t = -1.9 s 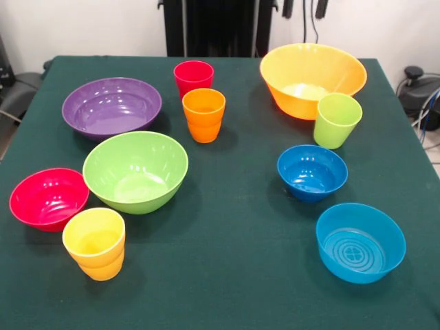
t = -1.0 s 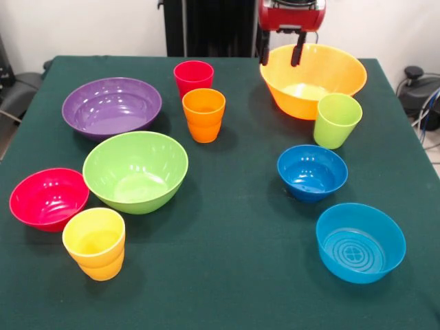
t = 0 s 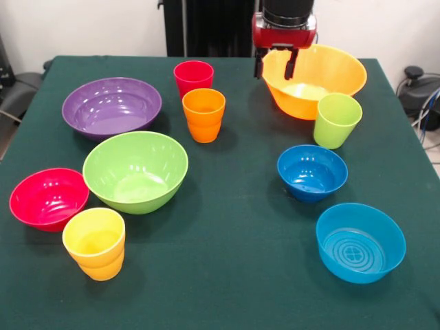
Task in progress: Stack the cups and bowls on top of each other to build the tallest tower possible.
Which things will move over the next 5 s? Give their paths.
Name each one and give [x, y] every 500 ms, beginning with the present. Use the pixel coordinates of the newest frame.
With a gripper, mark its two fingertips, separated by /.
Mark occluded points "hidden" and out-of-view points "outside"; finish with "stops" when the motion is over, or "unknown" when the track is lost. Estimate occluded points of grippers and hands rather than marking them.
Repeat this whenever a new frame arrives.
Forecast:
large orange bowl: [313, 80] [313, 80] [313, 80] [313, 80] [314, 80] [321, 80] [327, 82] [331, 83] [331, 74] [330, 70] [329, 76]
light green cup: [337, 120] [337, 120] [337, 120] [337, 120] [337, 120] [341, 120] [342, 122] [357, 154] [355, 157] stops
red robot gripper: [258, 78]/[288, 78] [256, 85]/[285, 86] [255, 92]/[285, 91] [260, 98]/[289, 94] [262, 99]/[291, 94] [272, 96]/[291, 89] [278, 91]/[291, 84] [280, 80]/[291, 75] [280, 67]/[290, 66] [277, 63]/[287, 63] [274, 68]/[284, 67]

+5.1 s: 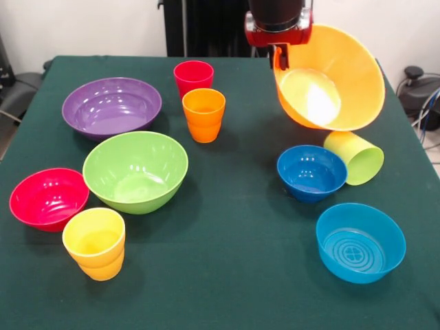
large orange bowl: [329, 78] [342, 93] [347, 110] [344, 132] [327, 160] [291, 181] [250, 195] [246, 196] [253, 199] [259, 206] [263, 208]
small dark blue bowl: [312, 173] [312, 173] [312, 173] [312, 174] hidden [296, 167] [289, 164] [281, 158] [282, 159] [288, 162] [290, 163]
light blue bowl: [360, 243] [360, 243] [360, 243] [360, 243] [360, 243] [343, 230] [353, 236] [381, 250] stops
red robot gripper: [274, 69]/[284, 69] [284, 82]/[296, 82] [282, 99]/[295, 100] [275, 122]/[289, 124] [257, 153]/[271, 155] [221, 177]/[235, 180] [186, 189]/[200, 192] [183, 193]/[198, 196] [187, 197]/[205, 199] [190, 207]/[221, 209] [192, 208]/[229, 209]

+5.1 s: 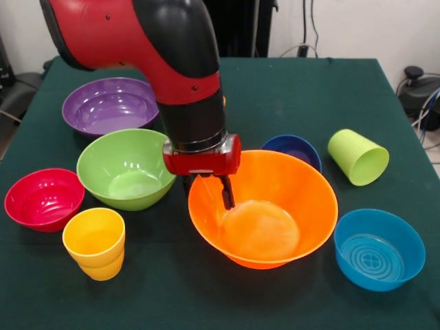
large orange bowl: [263, 208] [276, 203] [276, 203] [261, 206] stops
small dark blue bowl: [289, 163] [287, 162] [286, 161] [286, 159] [282, 157] stops
red robot gripper: [192, 207]/[230, 208] [205, 181]/[246, 183] [204, 171]/[246, 171] [201, 156]/[240, 157] [201, 139]/[242, 141] [213, 130]/[251, 132] [236, 123]/[273, 124] [249, 119]/[285, 121] [262, 115]/[298, 118] [302, 112]/[338, 119] [322, 118]/[356, 129]

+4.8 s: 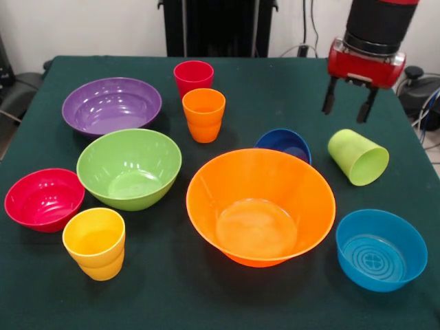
light green cup: [359, 157] [357, 158] [362, 157] [371, 154] [375, 152] [372, 153] [368, 155] [364, 155] [360, 153] stops
red robot gripper: [326, 113]/[361, 122] [319, 123]/[350, 136] [314, 130]/[343, 146] [311, 134]/[341, 150] [313, 131]/[344, 148] [339, 128]/[373, 145] [369, 134]/[405, 151] [365, 134]/[397, 152] [352, 128]/[379, 148] [358, 131]/[384, 152] [365, 138]/[391, 161]

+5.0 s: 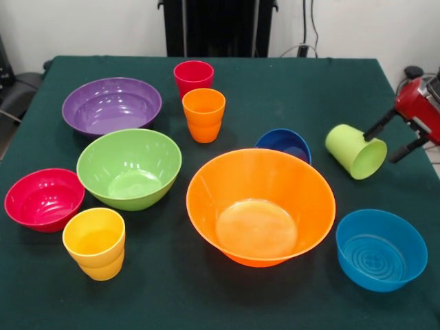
light green cup: [356, 152] [353, 153] [351, 150] [351, 148] [353, 146] [351, 143] [342, 142] [340, 142] [338, 139] [335, 136] [327, 134]
red robot gripper: [365, 138]/[391, 161] [357, 135]/[379, 158] [351, 125]/[373, 151] [351, 119]/[371, 145] [358, 116]/[376, 142] [353, 110]/[372, 136] [335, 109]/[353, 135] [331, 109]/[349, 135] [326, 103]/[345, 129] [319, 97]/[339, 122] [307, 103]/[329, 127]

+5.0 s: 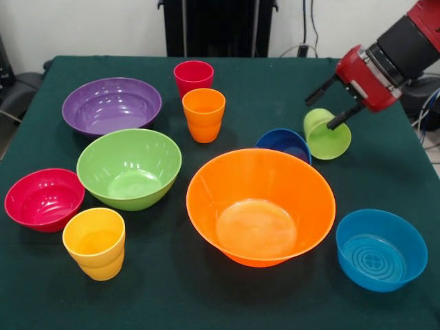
light green cup: [327, 134] [317, 118] [315, 108] [314, 99] [312, 92] [310, 82] [313, 82] [314, 105] [344, 120] [377, 100] [393, 99]
red robot gripper: [307, 103]/[329, 127] [292, 93]/[313, 115] [292, 87]/[313, 109] [292, 81]/[312, 102] [291, 75]/[310, 93] [289, 73]/[299, 78] [292, 74]/[301, 80] [292, 99]/[301, 106] [322, 117]/[331, 124] [352, 102]/[364, 108] [359, 107]/[373, 102]

